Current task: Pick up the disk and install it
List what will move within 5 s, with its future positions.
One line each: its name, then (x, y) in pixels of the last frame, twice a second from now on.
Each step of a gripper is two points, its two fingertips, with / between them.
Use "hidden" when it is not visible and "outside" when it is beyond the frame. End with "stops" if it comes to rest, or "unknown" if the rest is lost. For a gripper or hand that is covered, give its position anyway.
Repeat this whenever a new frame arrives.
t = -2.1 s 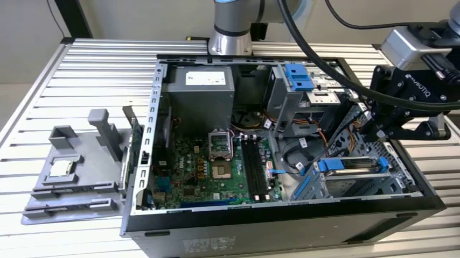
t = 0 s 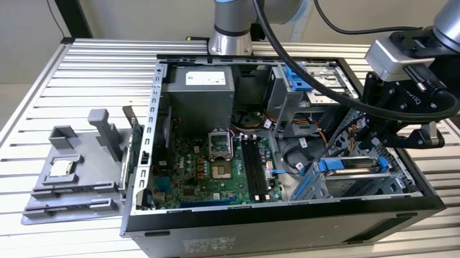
gripper: (364, 143)/(364, 143) (365, 144)/(365, 144) (366, 146)/(366, 146) (367, 149)/(367, 149) (366, 152)/(366, 152) (365, 154)/(365, 154) (366, 154)/(366, 154) (364, 155)/(364, 155) stops

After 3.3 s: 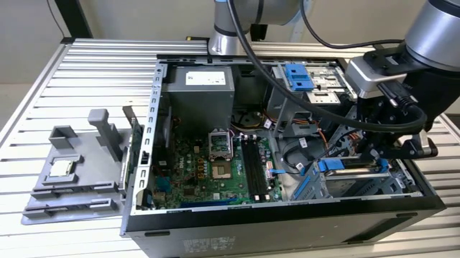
gripper: (366, 155)/(366, 155) (363, 156)/(363, 156) (363, 157)/(363, 157) (363, 157)/(363, 157) (362, 158)/(362, 158) (361, 158)/(361, 158) (361, 159)/(361, 159) (361, 160)/(361, 160) stops

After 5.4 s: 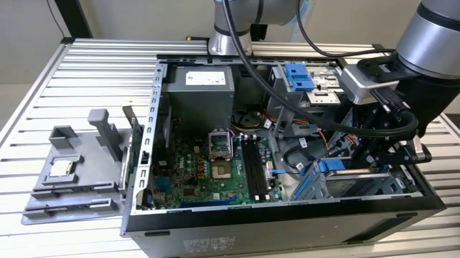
gripper: (361, 162)/(361, 162) (362, 162)/(362, 162) (361, 164)/(361, 164) (361, 164)/(361, 164) (361, 164)/(361, 164) (350, 139)/(380, 182) (353, 135)/(385, 178) (358, 128)/(392, 172) (359, 127)/(394, 171) (359, 127)/(393, 171) (356, 130)/(389, 174)

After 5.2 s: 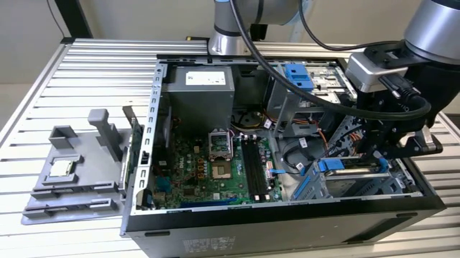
gripper: (355, 131)/(388, 175) (356, 129)/(389, 173) (367, 154)/(367, 154) (366, 155)/(366, 155) (363, 157)/(363, 157) (364, 155)/(364, 155) (369, 149)/(369, 149) (373, 144)/(373, 144) stops

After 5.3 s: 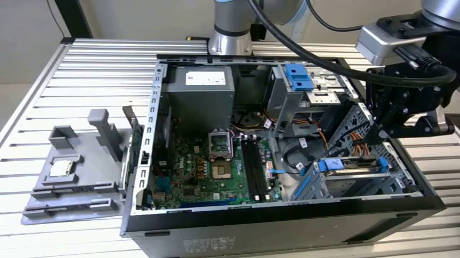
gripper: (374, 142)/(374, 142) (373, 141)/(373, 141) (373, 140)/(373, 140) (373, 140)/(373, 140) (375, 140)/(375, 140) (377, 140)/(377, 140) (378, 139)/(378, 139) (380, 138)/(380, 138) (379, 138)/(379, 138) (379, 138)/(379, 138) (356, 119)/(412, 149)

